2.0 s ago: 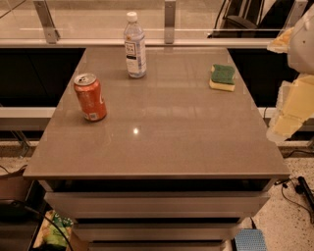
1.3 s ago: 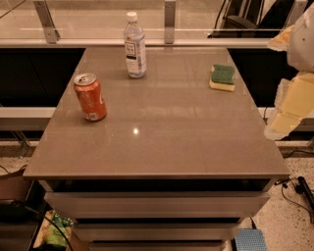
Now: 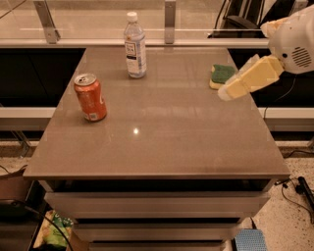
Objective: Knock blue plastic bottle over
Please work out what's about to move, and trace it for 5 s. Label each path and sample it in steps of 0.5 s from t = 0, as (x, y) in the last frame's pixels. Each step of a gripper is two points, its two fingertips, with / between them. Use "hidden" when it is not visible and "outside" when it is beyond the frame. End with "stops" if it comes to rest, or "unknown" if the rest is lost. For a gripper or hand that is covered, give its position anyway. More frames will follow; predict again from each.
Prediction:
robot gripper with yellow fingers: (222, 95)/(227, 83) (209, 81)/(216, 71) (201, 74)/(209, 64) (196, 70)/(204, 60) (187, 65)/(195, 55) (176, 60)/(184, 51) (166, 56)/(175, 47) (158, 54)/(166, 46) (149, 54)/(158, 45) (140, 54)/(149, 44) (130, 55)/(140, 45)

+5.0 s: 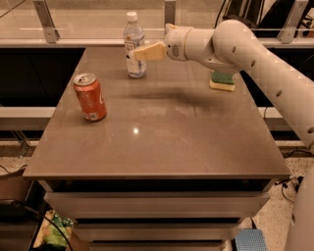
clear plastic bottle with white cap: (135, 48) (135, 48) (134, 48) (133, 49) (131, 49) (129, 49) (130, 50) (140, 50) (148, 51) (156, 51) (164, 50)
robot gripper with yellow fingers: (130, 55)/(140, 45) (123, 58)/(132, 47) (122, 56)/(130, 46) (122, 52)/(128, 43) (122, 52)/(127, 43) (121, 52)/(126, 43) (122, 51)/(127, 43) (131, 51)/(136, 43) (139, 52)/(144, 45) (147, 52)/(151, 44) (154, 51)/(157, 43)

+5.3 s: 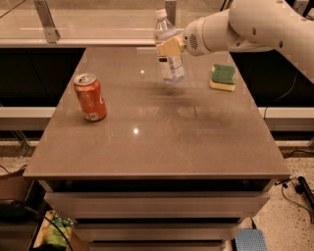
clear plastic bottle with white cap: (169, 50) (171, 48) (170, 50) (169, 59) (167, 67) (164, 69) (161, 72) (158, 74) (156, 77) (154, 79) (152, 80)
robot gripper with yellow fingers: (158, 51)/(162, 43) (158, 47)/(163, 40) (156, 50)/(162, 43) (154, 58)/(161, 52) (153, 66)/(161, 59) (149, 67)/(158, 62) (146, 69)/(156, 64) (143, 72)/(153, 68) (141, 76)/(151, 72) (139, 78)/(149, 74) (137, 80)/(147, 75)

